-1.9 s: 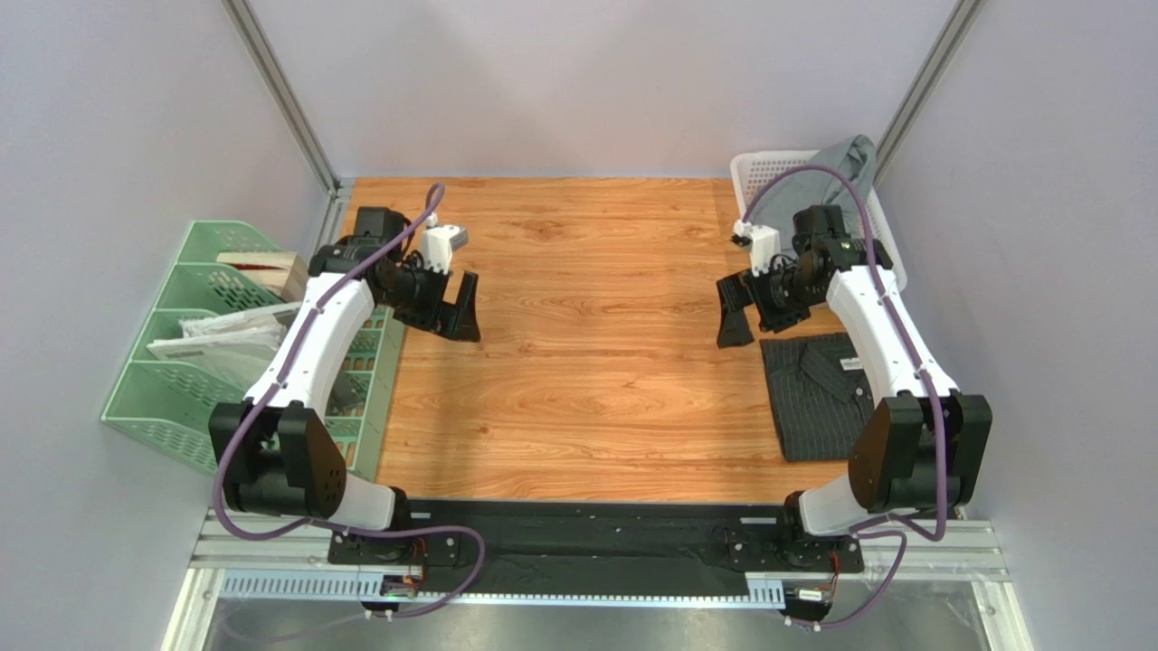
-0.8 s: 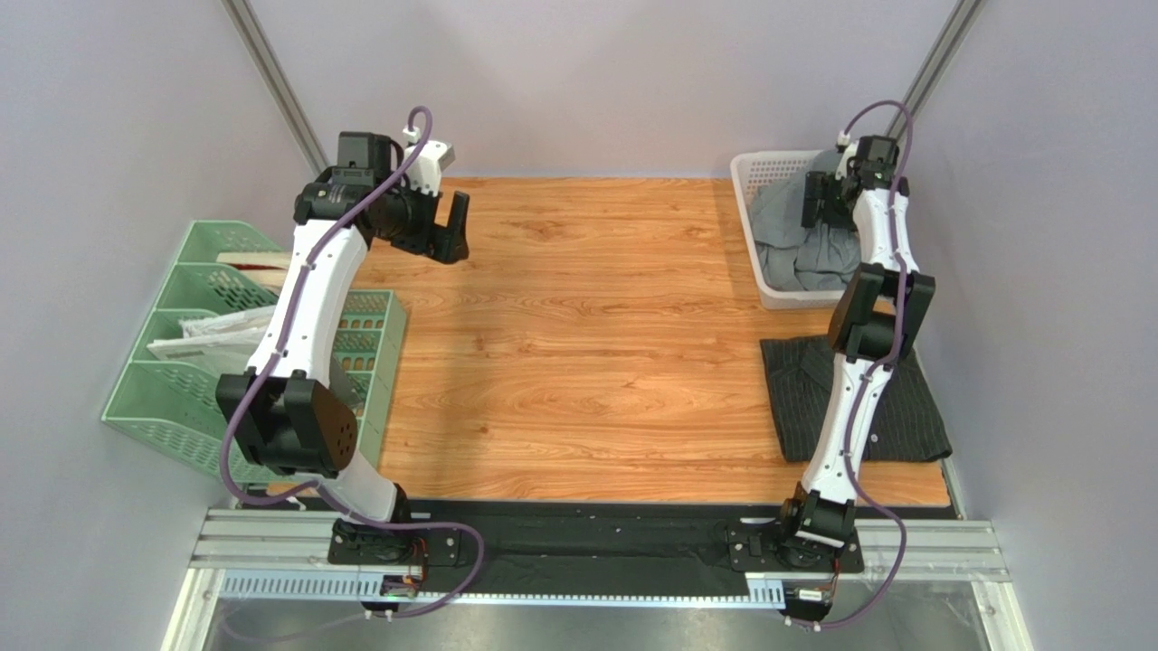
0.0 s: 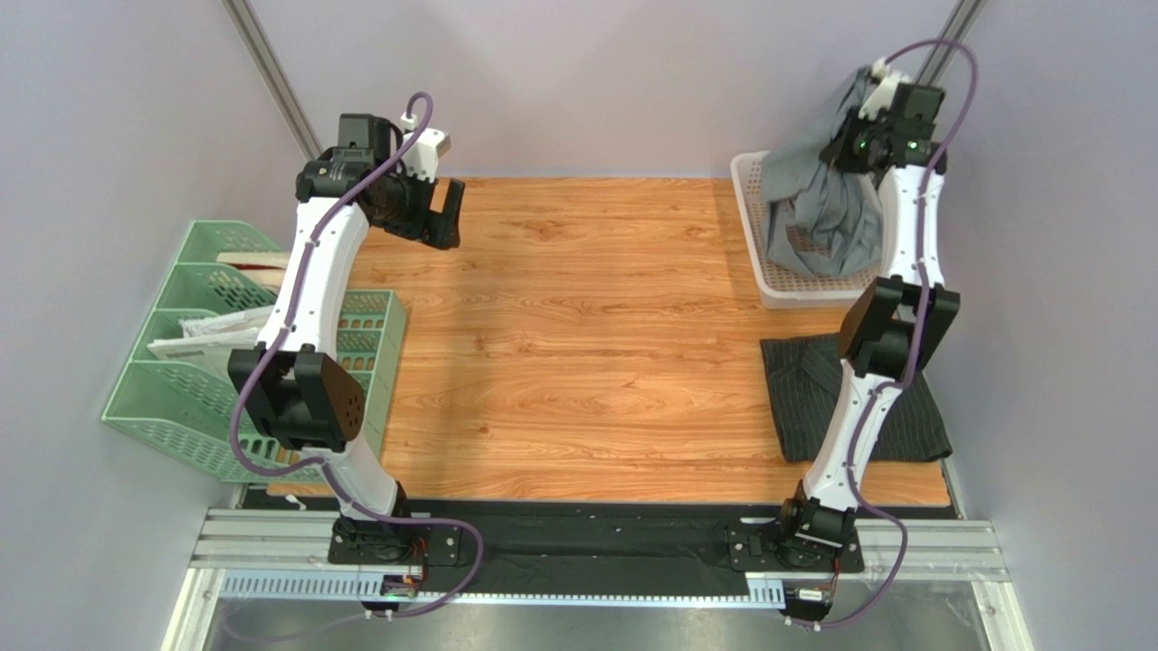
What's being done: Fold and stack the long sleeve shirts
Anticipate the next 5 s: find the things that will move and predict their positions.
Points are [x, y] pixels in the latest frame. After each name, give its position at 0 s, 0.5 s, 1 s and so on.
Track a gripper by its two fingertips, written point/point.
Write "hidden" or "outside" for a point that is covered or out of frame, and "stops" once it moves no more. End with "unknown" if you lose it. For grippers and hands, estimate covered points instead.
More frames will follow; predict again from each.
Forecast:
grey long sleeve shirt: [823, 199] [814, 83] [642, 122] [598, 295] [599, 298] [592, 316] [535, 334] stops
robot's left gripper: [413, 228]/[457, 242] [412, 214]/[456, 229] [411, 220]/[453, 232] [422, 263]/[458, 276] [506, 292]/[530, 300] [516, 324]/[516, 324] [453, 289]/[456, 290] [478, 258]/[499, 267] [521, 265]/[536, 274] [476, 299]/[498, 307] [457, 321]/[480, 327]
robot's right gripper: [826, 157]/[827, 157] outside outside [661, 257]/[701, 246] [657, 287]/[676, 280] [648, 366]/[649, 366] [659, 308]/[671, 294] [633, 265]/[651, 251] [649, 266]/[649, 266] [611, 231]/[639, 211] [579, 278]/[599, 250]

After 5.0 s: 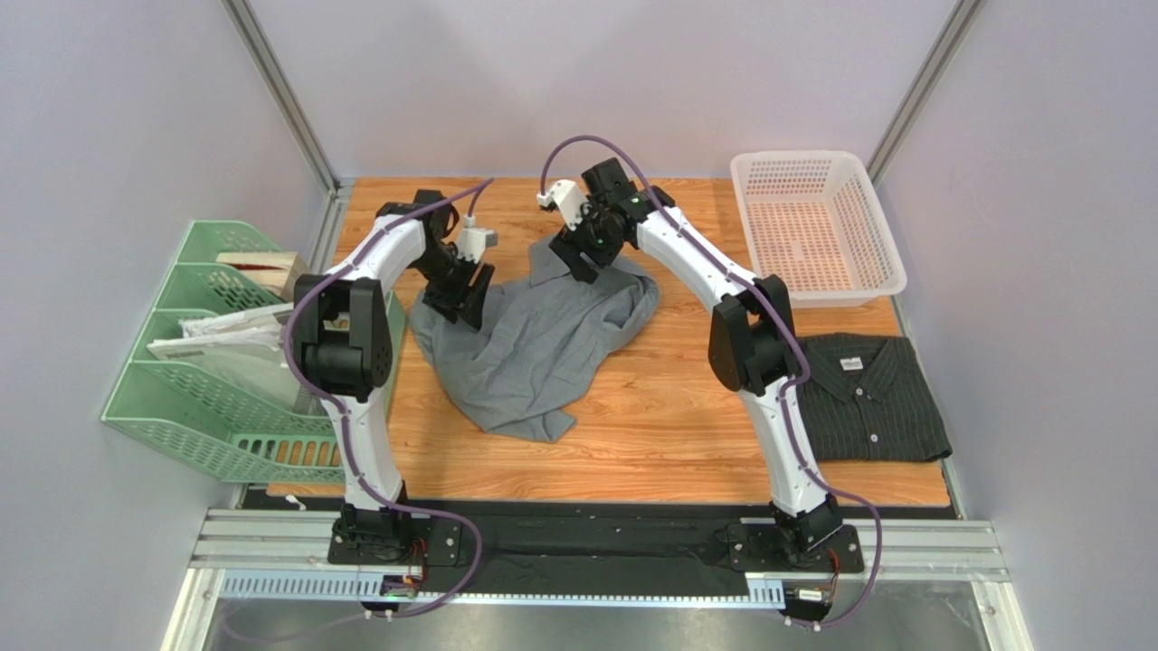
grey long sleeve shirt: [532, 335] [532, 336] [534, 335] [537, 335] [591, 369] [593, 371] [596, 372] [603, 390] [606, 405] stops
robot's left gripper: [457, 321]/[480, 328] [453, 321]/[474, 326] [450, 318]/[470, 323] [458, 325]/[463, 326] [469, 318]/[469, 318] [446, 311]/[471, 318] [448, 321]/[448, 321] [454, 364]/[454, 364] [467, 283]/[482, 299] [501, 284]/[520, 295] [513, 281]/[513, 281]
robot's right gripper: [580, 277]/[600, 249] [615, 247]/[625, 234] [631, 237]/[631, 237] [714, 243]/[714, 243] [671, 350]/[684, 327] [596, 261]/[623, 241] [628, 263]/[628, 263] [720, 426]/[725, 420] [688, 303]/[707, 291] [643, 340]/[658, 332] [658, 344]/[658, 344]

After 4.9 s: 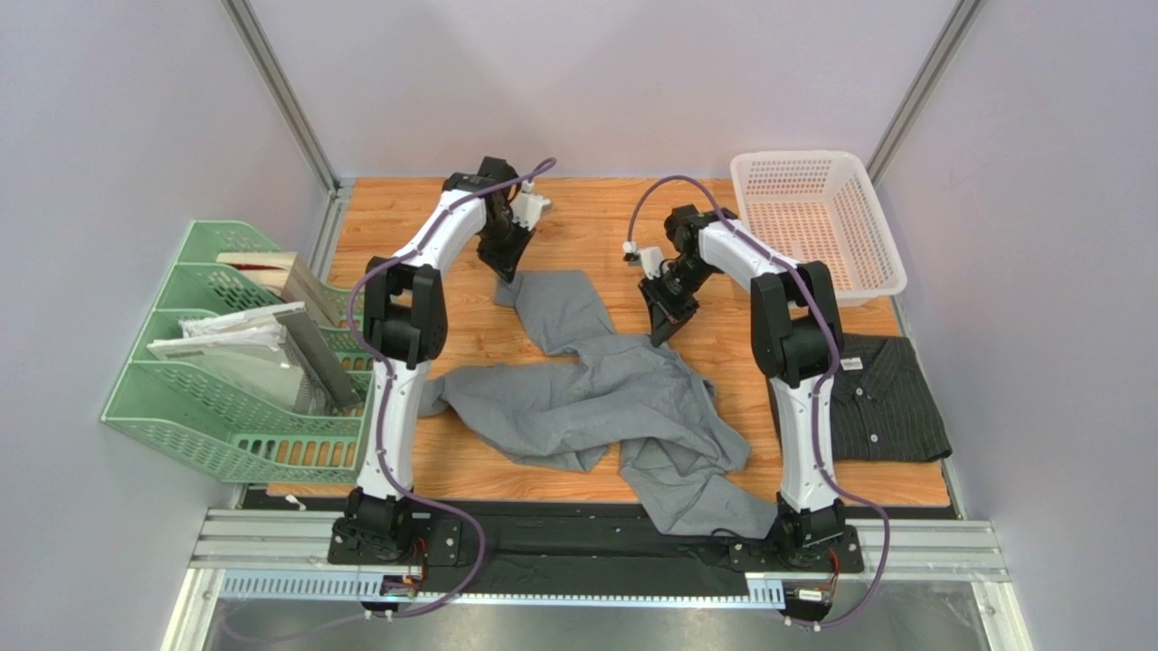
grey long sleeve shirt: [606, 405] [608, 401] [608, 403] [609, 394] [610, 389] [610, 389] [606, 379] [603, 372] [603, 369] [627, 370] [638, 368]
robot's left gripper: [512, 280]/[513, 281] [509, 234]/[533, 249] [515, 271]/[537, 285] [536, 239]/[536, 239] [546, 215]/[546, 215] [544, 212]/[544, 212] [558, 185]/[558, 185] [564, 169]/[564, 169] [558, 169]/[558, 169] [608, 305]/[606, 319] [474, 307]/[493, 329]
robot's right gripper: [657, 344]/[657, 344] [676, 339]/[676, 339] [677, 378]/[677, 378] [675, 362]/[688, 359] [643, 298]/[662, 291] [626, 312]/[638, 306] [622, 316]/[642, 307] [617, 307]/[629, 308] [606, 287]/[607, 288] [649, 265]/[649, 265] [668, 260]/[668, 260]

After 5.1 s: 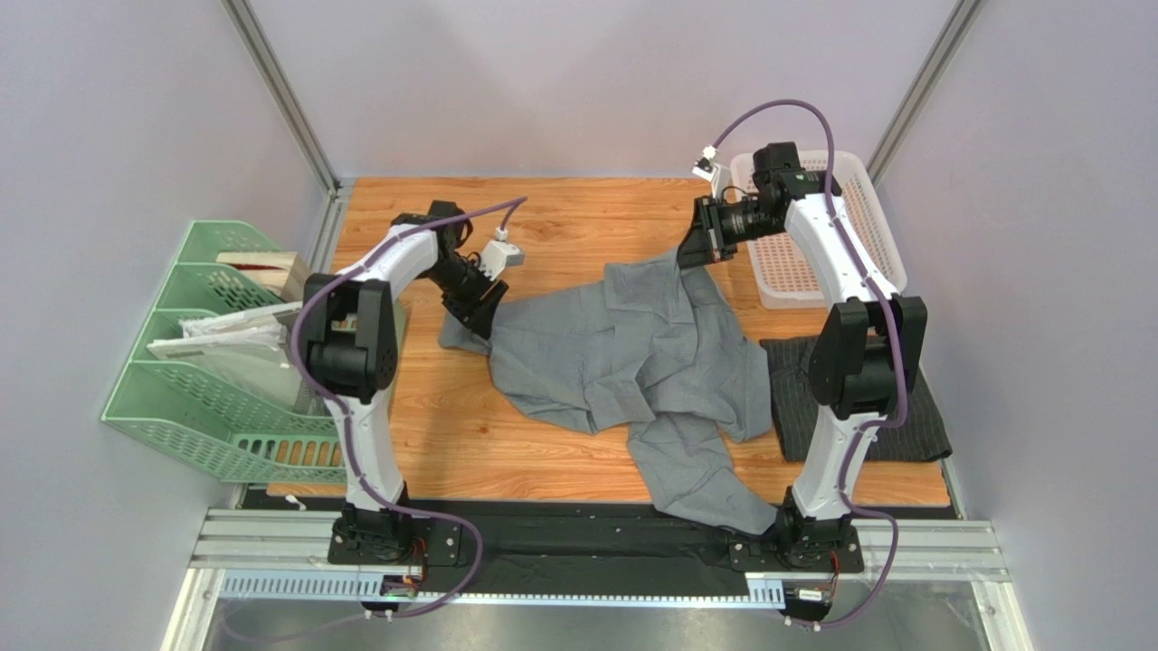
grey long sleeve shirt: [639, 367] [644, 369] [649, 403] [657, 417] [661, 419] [662, 420] [662, 420] [659, 418] [659, 339] [683, 316] [677, 344]
robot's left gripper: [478, 325]/[489, 336] [470, 343]/[476, 359] [458, 313]/[473, 338] [510, 316]/[514, 337] [492, 361]/[491, 388] [511, 323]/[506, 344] [514, 347]/[505, 365] [501, 367]/[501, 367] [444, 209]/[444, 209] [427, 150]/[427, 150] [527, 244]/[533, 251]
robot's right gripper: [670, 267]/[670, 267] [700, 295]/[700, 295] [713, 371]/[713, 371] [728, 416]/[728, 416] [736, 417]/[736, 417] [736, 415]/[737, 413] [737, 412]/[737, 412] [739, 397]/[739, 397] [753, 233]/[753, 233] [767, 161]/[767, 161] [702, 352]/[702, 352]

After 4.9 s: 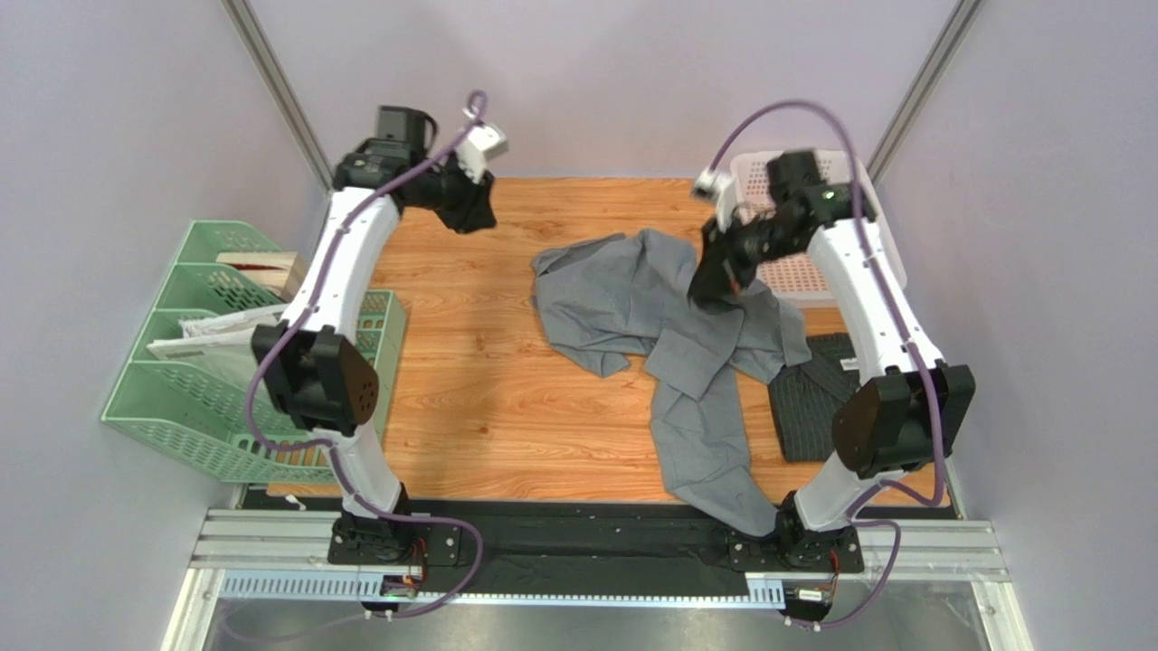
grey long sleeve shirt: [678, 342] [671, 353] [613, 413] [613, 411] [613, 411] [614, 401] [615, 341] [656, 222] [638, 280] [550, 397] [522, 442]
robot's left gripper: [492, 217]/[498, 224] [573, 290]/[573, 290] [501, 432]/[502, 434] [474, 352]/[484, 370] [466, 359]/[476, 386] [472, 380]/[472, 380] [460, 256]/[460, 256] [406, 91]/[406, 91] [314, 165]/[314, 165] [384, 157]/[384, 157] [465, 241]/[465, 241]
robot's right gripper: [692, 292]/[692, 292] [724, 376]/[724, 376] [716, 372]/[716, 372] [706, 346]/[706, 346] [705, 347]/[705, 347] [704, 343]/[704, 343] [727, 249]/[727, 249] [818, 93]/[818, 93] [917, 163]/[917, 163] [849, 112]/[849, 112] [717, 228]/[733, 216]

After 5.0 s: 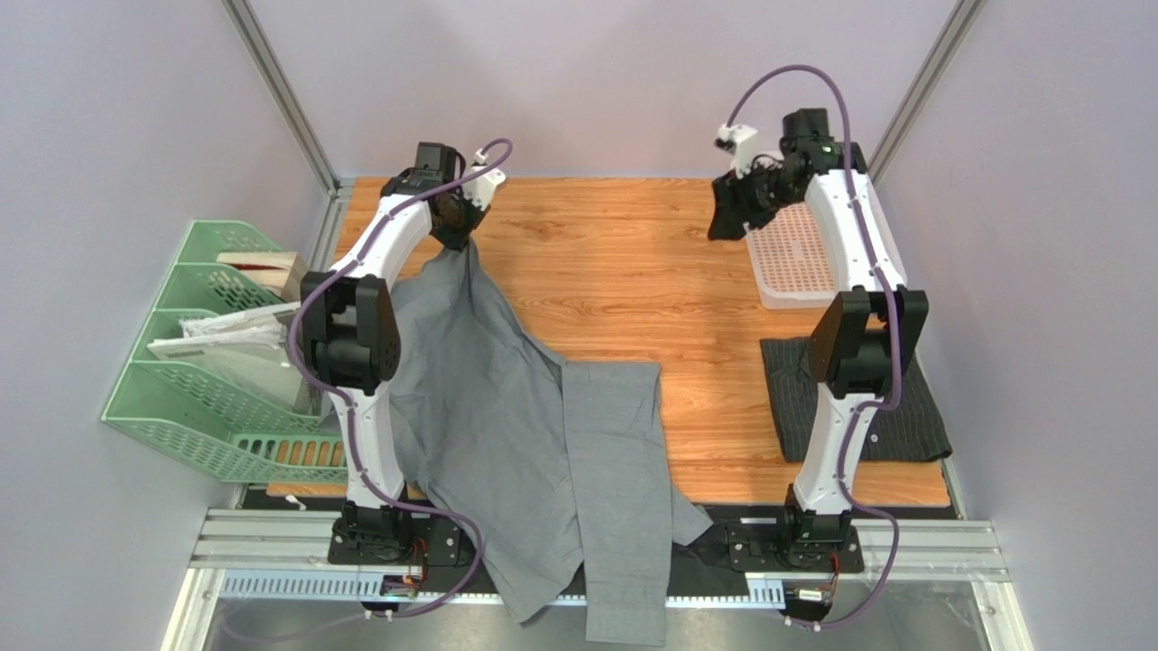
grey long sleeve shirt: [521, 443] [521, 439] [527, 435] [576, 339] [591, 316] [595, 313] [595, 313] [595, 313] [593, 302] [592, 298] [593, 291]
robot's left gripper: [464, 243]/[464, 243] [459, 232]/[459, 232] [458, 233]/[458, 233] [469, 231]/[469, 231] [452, 242]/[466, 250] [499, 268]/[510, 277] [491, 278]/[503, 287] [490, 279]/[502, 288] [469, 270]/[483, 277] [471, 220]/[486, 228] [460, 215]/[476, 224]
robot's right gripper: [710, 236]/[727, 223] [647, 344]/[661, 330] [654, 374]/[654, 374] [718, 218]/[730, 205] [700, 256]/[730, 230] [762, 351]/[789, 336] [774, 380]/[809, 371] [775, 373]/[775, 373] [716, 158]/[716, 158] [698, 88]/[698, 88] [728, 40]/[728, 40]

